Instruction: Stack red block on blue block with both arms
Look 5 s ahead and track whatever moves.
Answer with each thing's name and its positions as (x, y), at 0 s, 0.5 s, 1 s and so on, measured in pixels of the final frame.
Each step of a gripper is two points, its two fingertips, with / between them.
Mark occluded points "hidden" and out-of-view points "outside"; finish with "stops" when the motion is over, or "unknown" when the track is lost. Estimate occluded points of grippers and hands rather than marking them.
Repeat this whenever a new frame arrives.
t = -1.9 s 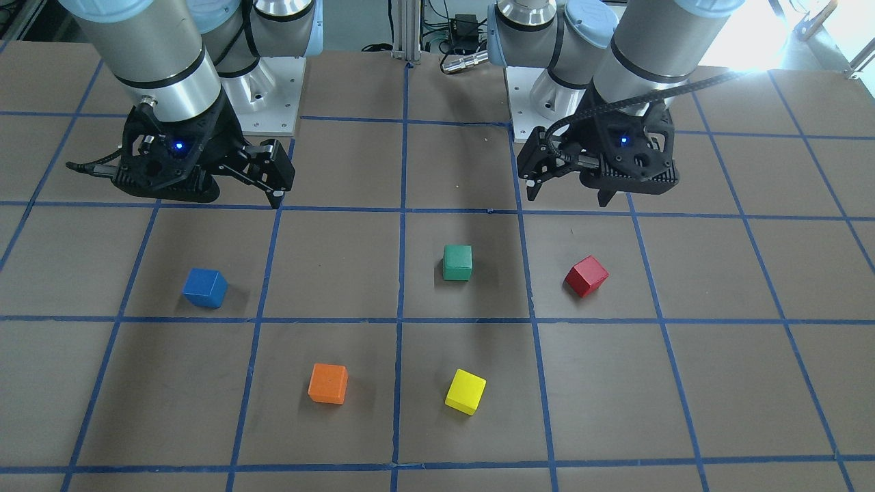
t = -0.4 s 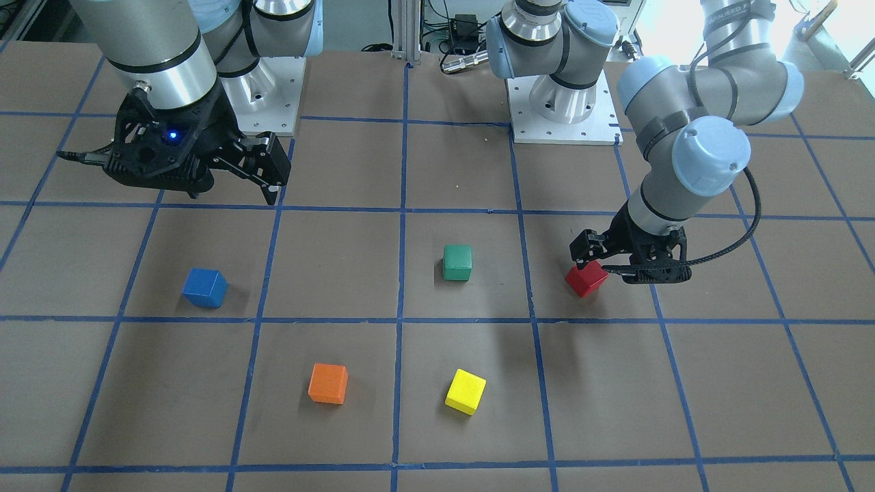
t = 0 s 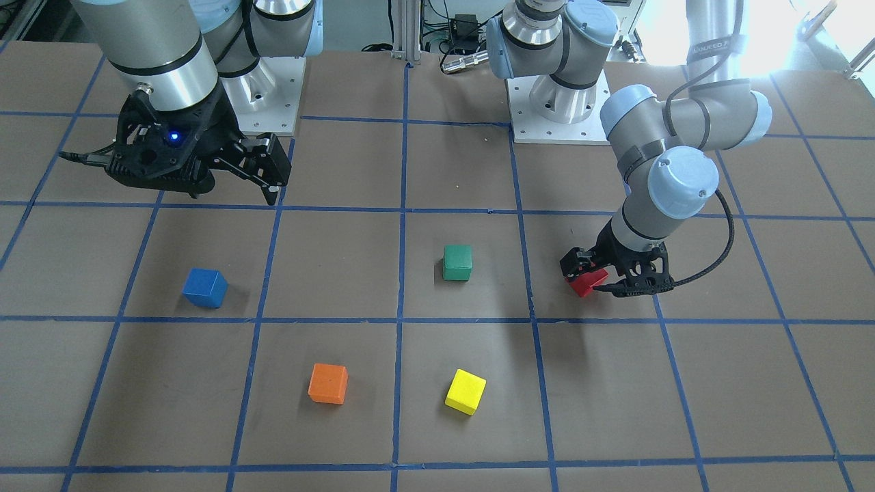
red block: (587, 276) (590, 277) (591, 280) (553, 290) (497, 297) (438, 293) (383, 289) (370, 288) stops
robot's left gripper: (617, 271)/(572, 276) (608, 268)/(565, 276) (610, 274)/(583, 279) (605, 286)/(576, 289) (518, 297)/(486, 293) (426, 293)/(395, 290) (392, 287)/(364, 286) (388, 284)/(358, 285) (408, 286)/(358, 286) (501, 285)/(445, 285) (575, 247)/(514, 246)
robot's right gripper: (271, 198)/(202, 192) (272, 198)/(203, 192) (274, 198)/(205, 192) (273, 198)/(205, 192) (272, 198)/(204, 192) (271, 196)/(202, 190) (269, 196)/(201, 190) (269, 196)/(200, 190) (271, 196)/(202, 190) (314, 202)/(251, 199) (365, 238)/(311, 237)

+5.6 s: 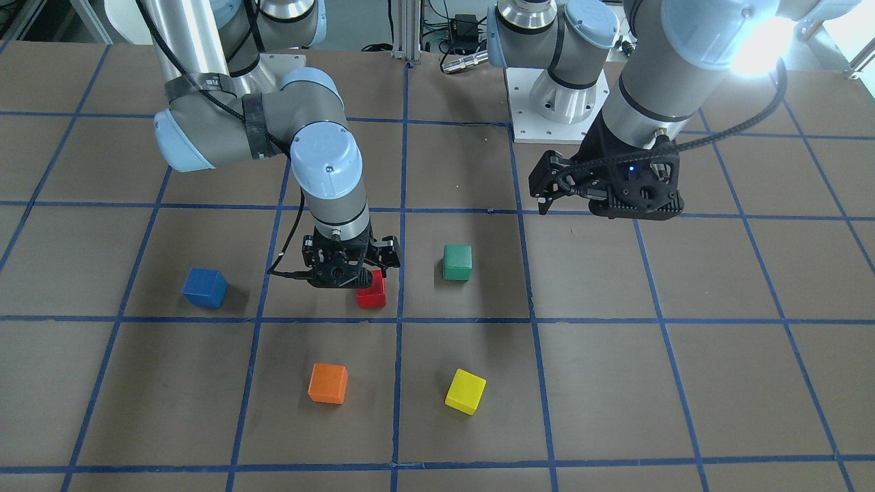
red block: (370, 288) (365, 289) (360, 290) (354, 291) (291, 282) (227, 273) (183, 268) (184, 271) (184, 274) (190, 276) (193, 275)
robot's right gripper: (383, 271)/(333, 271) (396, 281)/(350, 281) (388, 285)/(358, 286) (368, 287)/(339, 287) (311, 267)/(279, 268) (245, 259)/(212, 259) (202, 266)/(170, 263) (203, 275)/(172, 272) (202, 274)/(170, 270) (209, 276)/(179, 272) (211, 275)/(181, 271)

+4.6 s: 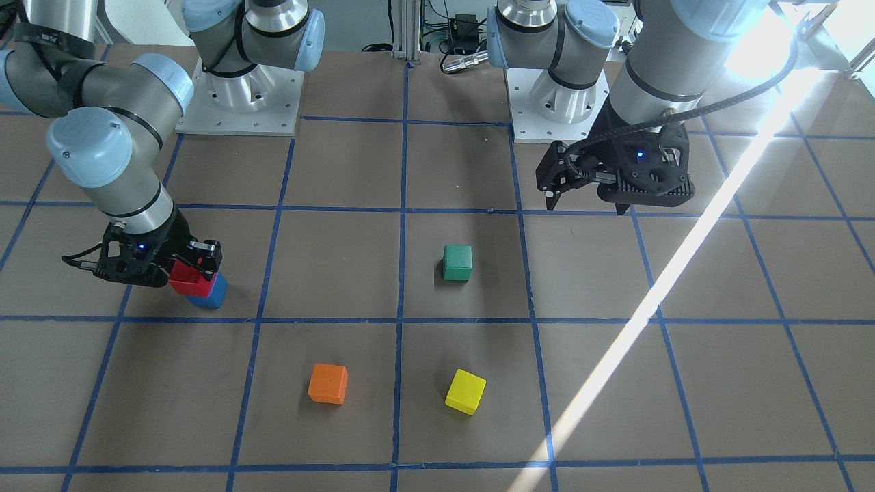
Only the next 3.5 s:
robot's right gripper: (210, 276)/(180, 272) (212, 275)/(182, 271) (212, 274)/(182, 270) (212, 274)/(182, 270) (214, 274)/(169, 269) (192, 260)/(131, 254) (249, 207)/(180, 202) (261, 202)/(192, 196)

